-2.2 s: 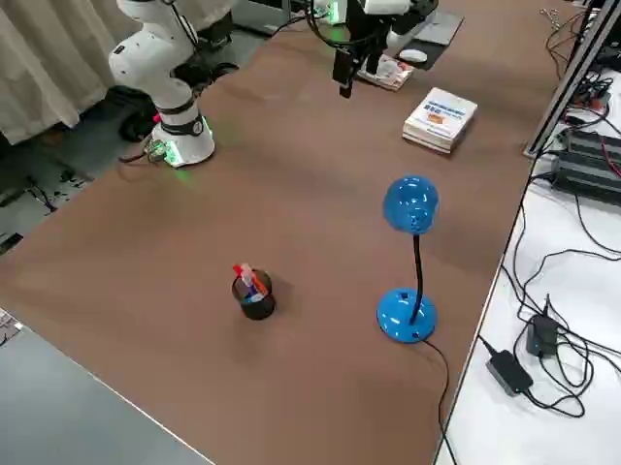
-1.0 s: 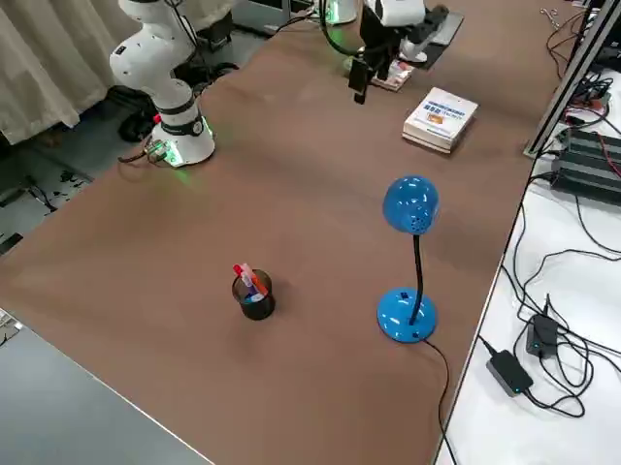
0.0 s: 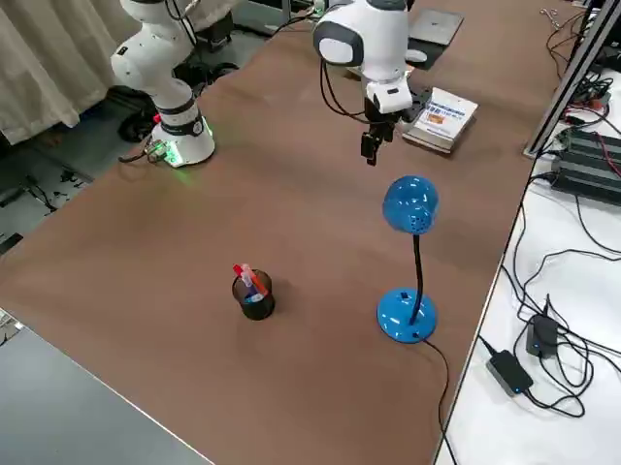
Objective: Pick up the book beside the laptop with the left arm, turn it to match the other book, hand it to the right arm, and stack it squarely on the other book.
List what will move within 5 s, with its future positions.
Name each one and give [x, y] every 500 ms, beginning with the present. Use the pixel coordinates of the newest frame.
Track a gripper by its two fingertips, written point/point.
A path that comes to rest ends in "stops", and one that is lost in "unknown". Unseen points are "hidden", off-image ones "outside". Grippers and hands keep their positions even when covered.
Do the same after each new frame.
book with colorful green and pink cover: [380, 69] [380, 69] [380, 69] [380, 69] [380, 69] [380, 69] [380, 69] [394, 68] [411, 63] [434, 52] [457, 41]
robot's left gripper: [397, 20]/[400, 21] [385, 40]/[387, 45] [376, 44]/[378, 49] [374, 48]/[376, 53] [376, 51]/[377, 56] [375, 54]/[375, 59] [375, 57]/[376, 59] [387, 55]/[387, 57] [407, 38]/[408, 40] [437, 3]/[438, 5] outside
robot's right gripper: [373, 162]/[388, 141] [372, 164]/[387, 143] [373, 163]/[388, 142] [374, 163]/[388, 142] [381, 156]/[394, 135] [383, 153]/[399, 132] [383, 150]/[400, 130] [383, 152]/[400, 131] [383, 151]/[400, 131] [383, 146]/[405, 129] [392, 117]/[421, 106]

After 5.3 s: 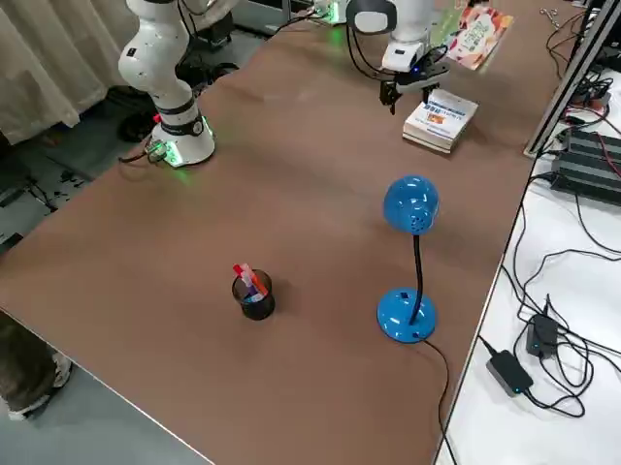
book with colorful green and pink cover: [471, 35] [462, 57] [453, 80] [447, 94] [445, 98] [444, 102] [439, 104] [434, 105] stops
robot's left gripper: [472, 4]/[474, 7] [467, 38]/[469, 41] [461, 57]/[463, 60] [459, 75]/[462, 77] [464, 80]/[467, 82] [461, 82]/[464, 84] [459, 85]/[463, 86] [456, 86]/[460, 88] [455, 87]/[459, 88] [453, 84]/[470, 89] [474, 47]/[500, 51]
robot's right gripper: [394, 112]/[424, 102] [394, 113]/[424, 103] [393, 113]/[424, 104] [393, 114]/[423, 105] [394, 114]/[422, 106] [400, 115]/[416, 111] [401, 116]/[415, 112] [406, 111]/[409, 110] [410, 111]/[410, 110] [420, 104]/[420, 104] [435, 90]/[435, 90]

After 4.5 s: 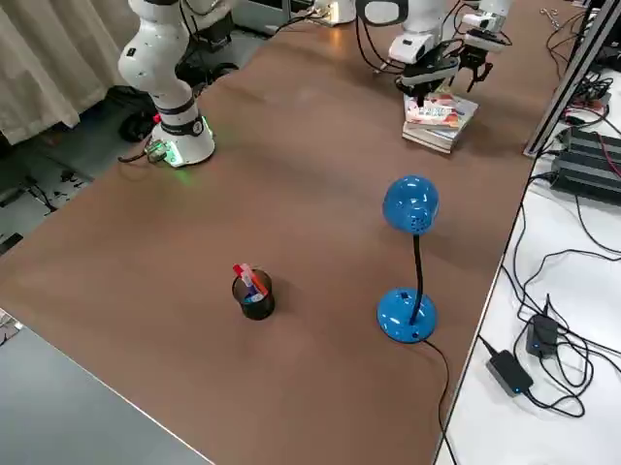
robot's left gripper: [453, 84]/[470, 89] [474, 47]/[500, 51] [491, 12]/[509, 11] outside outside outside outside outside outside stops
robot's right gripper: [420, 104]/[420, 104] [435, 90]/[435, 90] [440, 72]/[440, 72] [445, 78]/[445, 78] [442, 86]/[442, 86] [440, 90]/[440, 90] [443, 93]/[443, 93] [449, 97]/[449, 97] [453, 97]/[453, 97] [458, 100]/[458, 100] [460, 100]/[460, 100]

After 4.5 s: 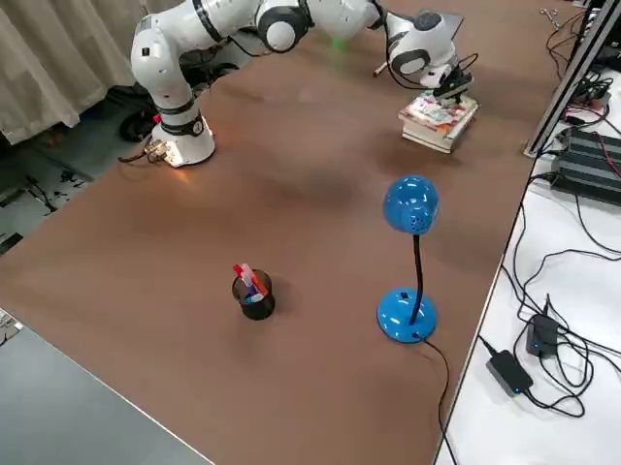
robot's right gripper: [458, 100]/[458, 100] [460, 100]/[460, 100] [466, 74]/[466, 74] [458, 85]/[458, 85] [456, 94]/[456, 94] [442, 115]/[443, 115] [437, 124]/[437, 124] [437, 125]/[437, 125] [441, 124]/[442, 124] stops

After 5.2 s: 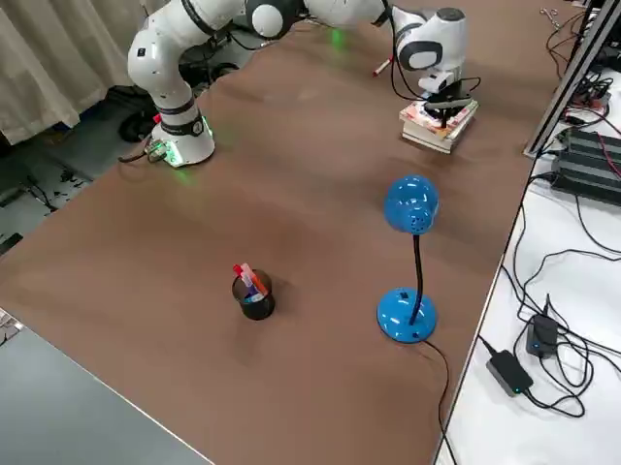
robot's right gripper: [444, 125]/[444, 125] [445, 125]/[446, 125] [448, 126]/[448, 126] [450, 126]/[450, 126] [451, 126]/[452, 126] [454, 99]/[455, 99] [446, 77]/[464, 72] [448, 100]/[476, 86] [424, 137]/[448, 114] [384, 91]/[405, 69] [365, 88]/[386, 67]

